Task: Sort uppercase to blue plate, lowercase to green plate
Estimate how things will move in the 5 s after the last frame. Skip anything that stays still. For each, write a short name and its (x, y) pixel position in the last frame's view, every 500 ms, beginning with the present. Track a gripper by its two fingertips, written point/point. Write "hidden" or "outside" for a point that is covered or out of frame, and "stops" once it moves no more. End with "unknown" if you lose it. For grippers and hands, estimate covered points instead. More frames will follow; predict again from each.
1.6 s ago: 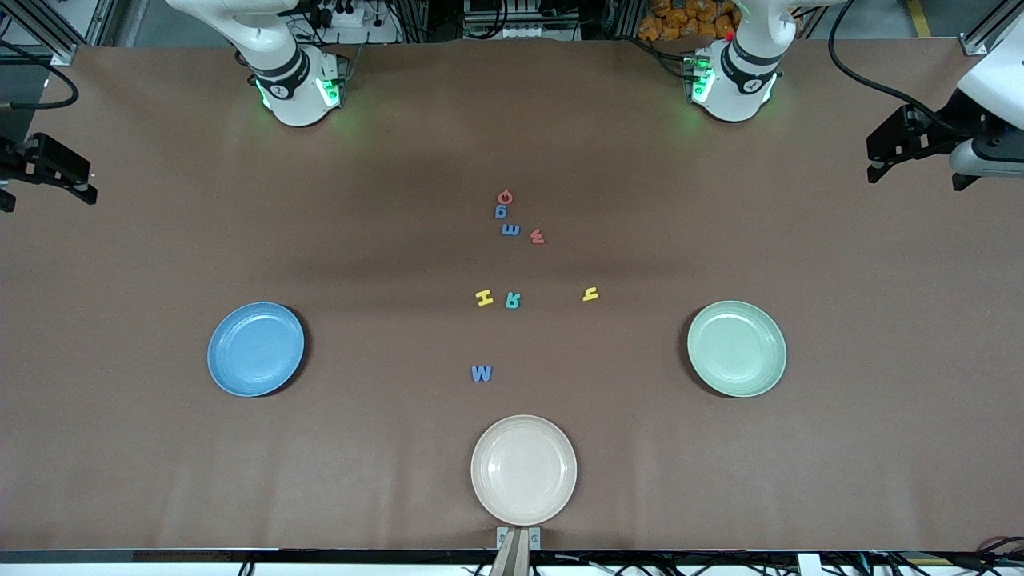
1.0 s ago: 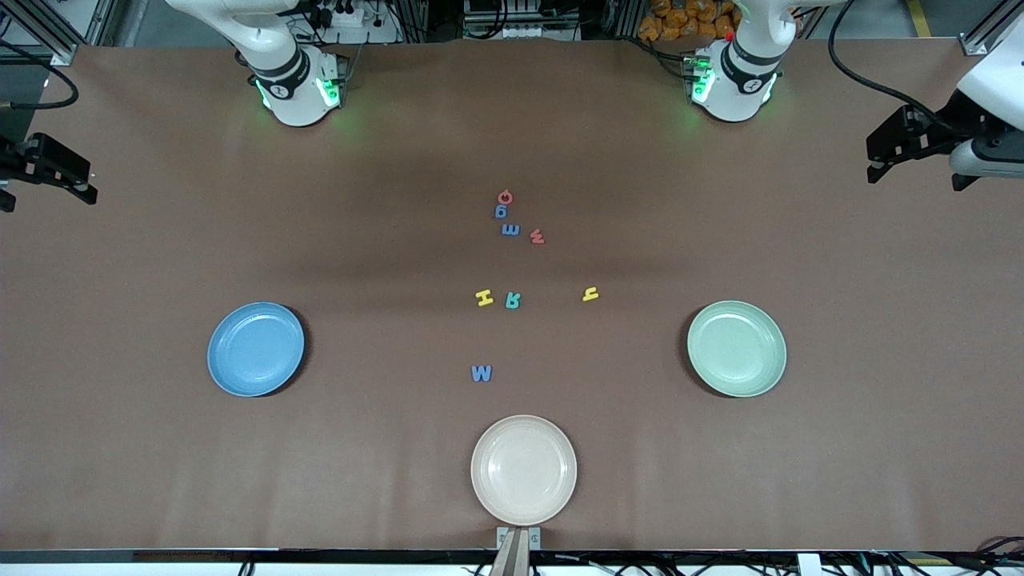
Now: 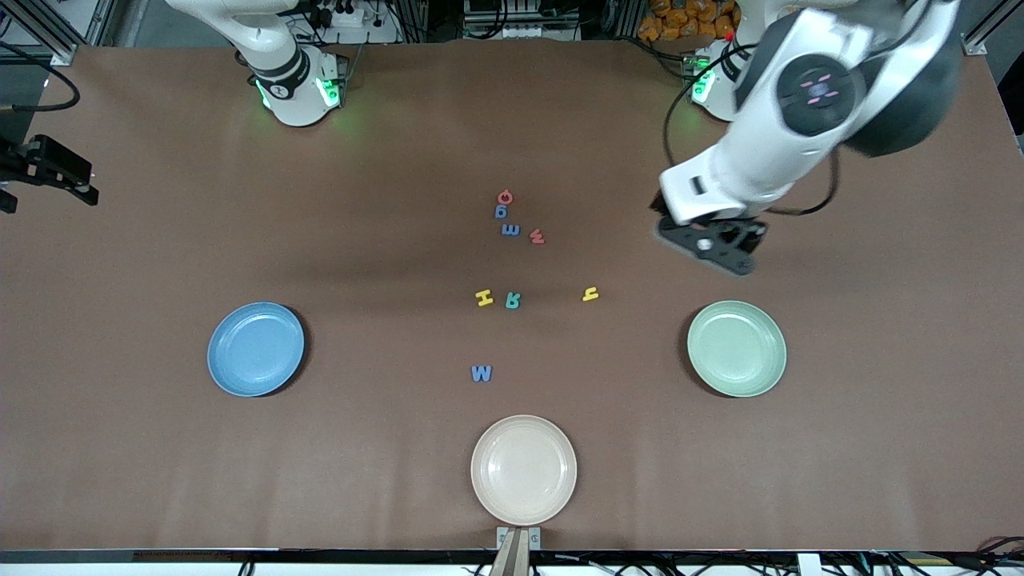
robot's left gripper: (664, 224)/(717, 250) (600, 235)/(635, 267) (588, 258)/(611, 294) (589, 274)/(609, 306) (591, 281)/(608, 311) (584, 281)/(599, 309) (586, 290)/(594, 304) (630, 321)/(637, 330) (721, 347)/(732, 355) (727, 342)/(749, 359) (675, 322)/(716, 344)
robot's right gripper: (21, 207)/(96, 200) (21, 207)/(96, 200) (24, 210)/(99, 202) (28, 212)/(102, 205) (28, 212)/(102, 205) (28, 212)/(102, 205) (69, 232)/(136, 222) (194, 320)/(245, 308) (289, 352)/(337, 343) (373, 350)/(419, 342) (423, 359)/(466, 352)

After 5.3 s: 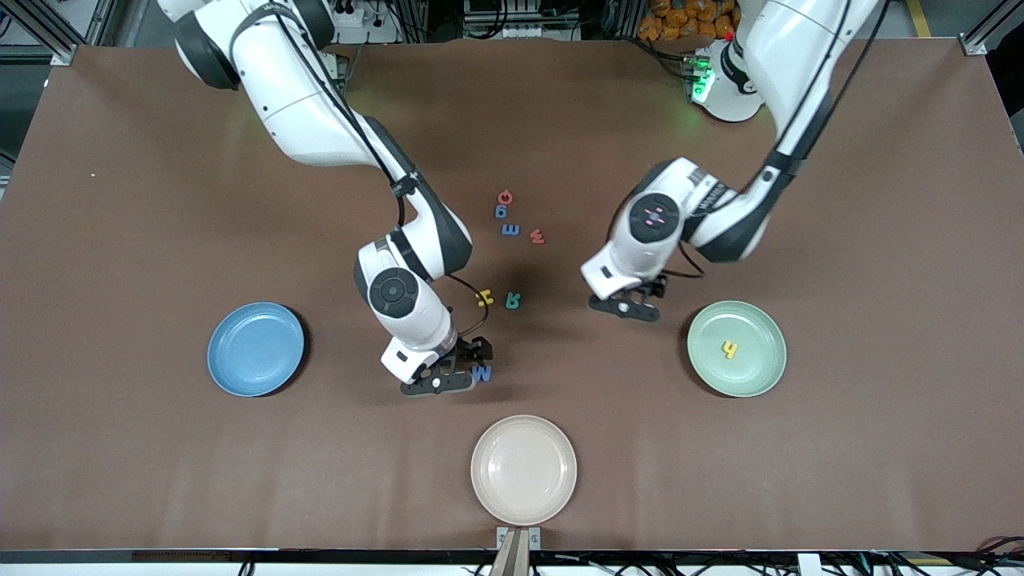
red lowercase letter w: (538, 237) hidden hidden hidden hidden hidden hidden hidden hidden hidden (749, 341)
blue uppercase letter W: (482, 373) hidden hidden hidden hidden hidden hidden hidden hidden hidden (242, 365)
robot's left gripper: (597, 285)/(640, 295) (525, 247)/(564, 244) (518, 244)/(554, 237) (521, 243)/(553, 237) (527, 240)/(539, 238) (576, 272)/(589, 271) (684, 312)/(697, 315) (738, 337)/(751, 343) (679, 324)/(720, 340) (569, 253)/(602, 281) (516, 208)/(530, 242)
robot's right gripper: (437, 369)/(480, 363) (453, 379)/(494, 377) (458, 378)/(499, 376) (458, 378)/(499, 375) (464, 381)/(489, 379) (446, 387)/(463, 385) (348, 375)/(367, 372) (292, 322)/(310, 319) (261, 327)/(281, 322) (248, 341)/(291, 329) (335, 319)/(379, 316)

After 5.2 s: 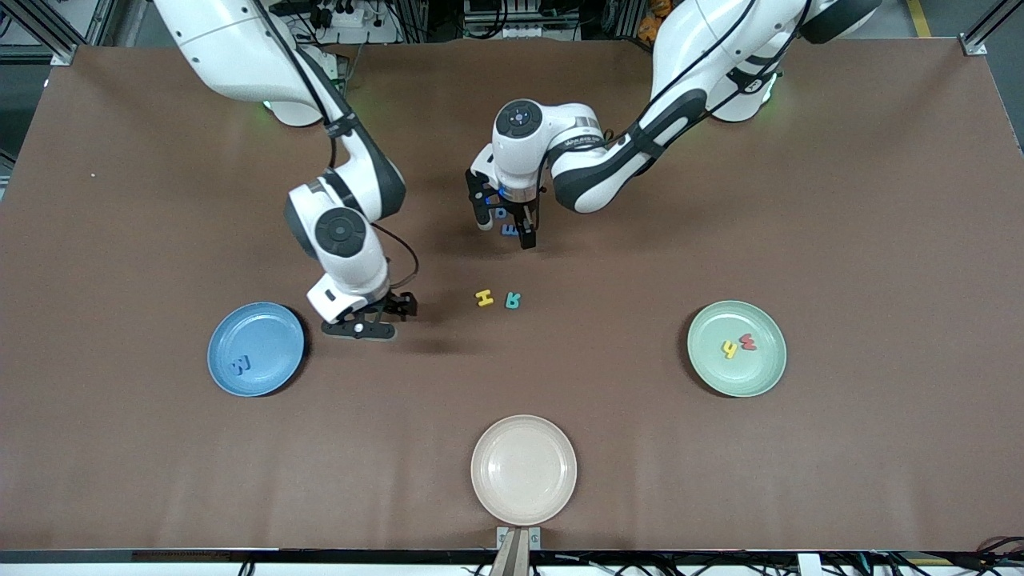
blue lowercase letter m: (510, 229) (510, 229) (510, 229) hidden hidden hidden hidden hidden (741, 354) stops
yellow uppercase letter H: (483, 298) (483, 298) (483, 298) (483, 298) (483, 298) (483, 298) (432, 318) (378, 341) (308, 358) (261, 345) (251, 326)
robot's left gripper: (513, 210)/(524, 244) (510, 218)/(517, 247) (508, 222)/(511, 244) (530, 249)/(533, 259) (629, 310)/(637, 319) (726, 343)/(737, 353) (734, 339)/(751, 353) (661, 311)/(702, 331) (542, 249)/(584, 258) (483, 203)/(522, 202) (480, 209)/(517, 203)
robot's right gripper: (356, 315)/(399, 317) (424, 308)/(459, 328) (448, 296)/(477, 323) (465, 282)/(489, 312) (473, 275)/(497, 305) (473, 282)/(492, 307) (479, 293)/(488, 303) (419, 322)/(432, 331) (296, 352)/(311, 355) (252, 357)/(278, 358) (286, 354)/(331, 354)

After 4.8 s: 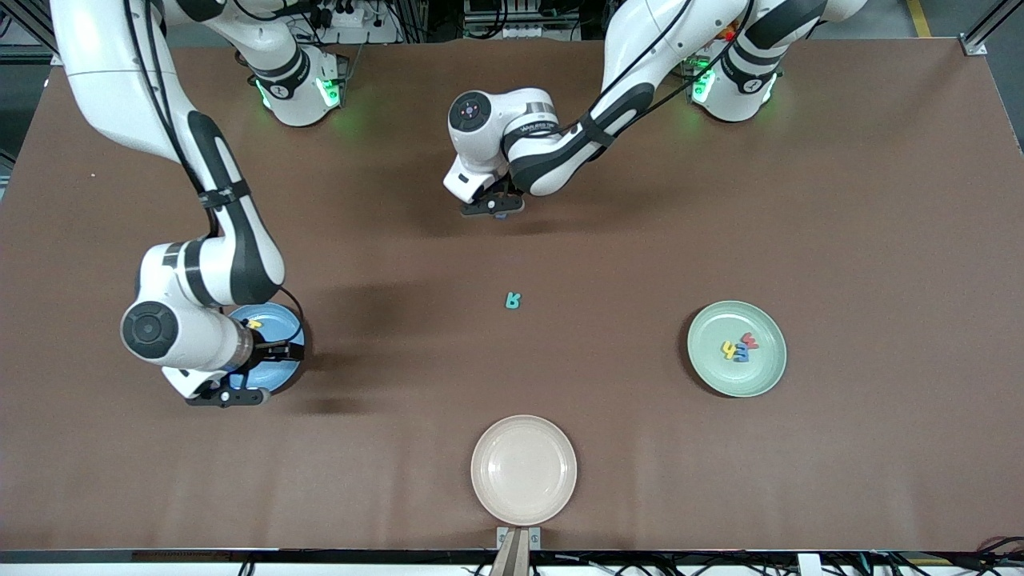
robot's left gripper: (478, 202)/(516, 197) (476, 212)/(514, 207) (478, 213)/(507, 211) (487, 212)/(500, 211) (487, 211)/(500, 211) (487, 212)/(500, 211) (490, 218)/(502, 217) (499, 225)/(511, 223) (553, 254)/(566, 254) (671, 316)/(685, 319) (748, 336)/(762, 341)
robot's right gripper: (254, 356)/(297, 356) (365, 341)/(411, 341) (455, 326)/(497, 335) (482, 310)/(522, 322) (479, 307)/(519, 319) (455, 326)/(496, 338) (429, 341)/(472, 351) (414, 350)/(457, 358) (415, 349)/(458, 357) (464, 314)/(506, 322) (487, 298)/(528, 302)

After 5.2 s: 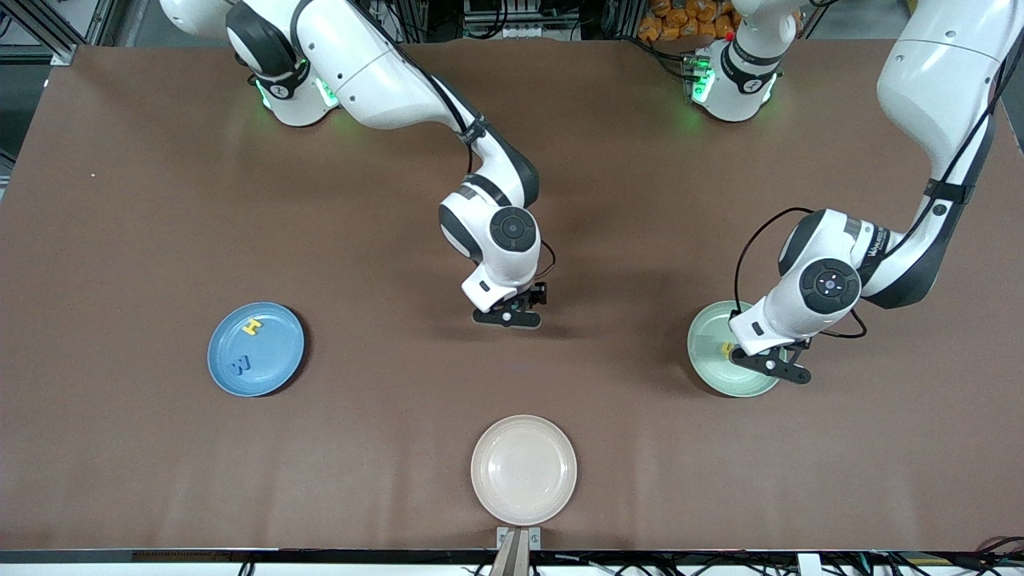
robot's left gripper: (743, 338)/(767, 345) (743, 329)/(796, 344) (806, 267)/(879, 277) (858, 224)/(932, 229) (850, 230)/(920, 234) (838, 223)/(906, 227) (832, 220)/(900, 225) (828, 216)/(895, 221) (829, 216)/(896, 221) (827, 215)/(894, 220) (818, 213)/(885, 220)
robot's right gripper: (487, 301)/(528, 305) (489, 303)/(530, 306) (498, 301)/(530, 305) (507, 306)/(519, 307) (418, 360)/(431, 361) (296, 384)/(310, 383) (249, 364)/(263, 360) (267, 341)/(308, 328) (357, 301)/(400, 295) (443, 254)/(483, 255) (481, 203)/(519, 209)

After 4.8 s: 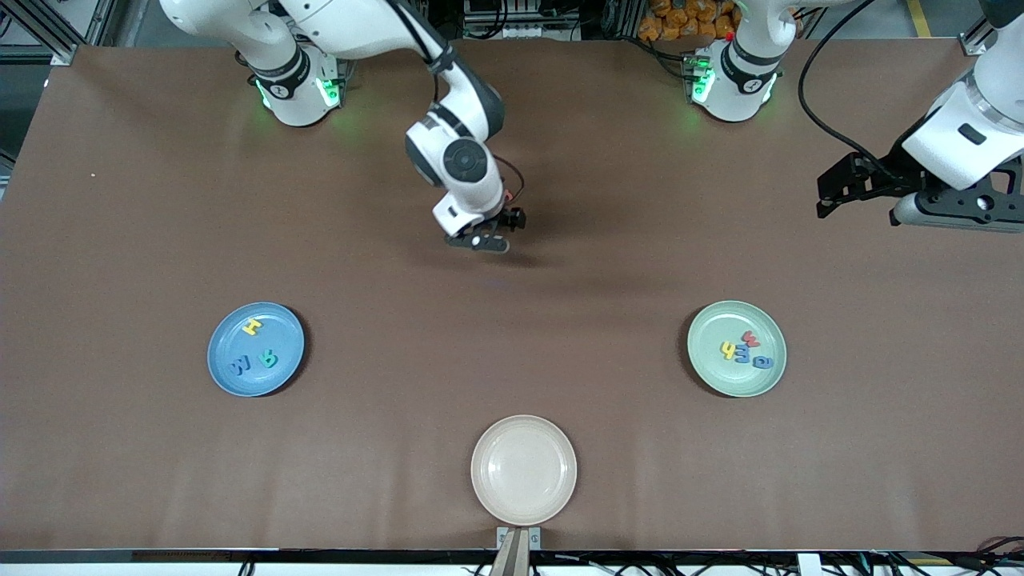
red uppercase letter Q: (506, 197) hidden hidden hidden hidden hidden hidden hidden (286, 350) stops
robot's right gripper: (471, 223)/(509, 228) (479, 198)/(515, 205) (481, 198)/(518, 205) (483, 197)/(519, 204) (495, 200)/(512, 203) (496, 201)/(511, 204) (435, 273)/(451, 273) (281, 333)/(299, 331) (236, 347)/(262, 341) (191, 318)/(243, 307) (98, 252)/(162, 245)

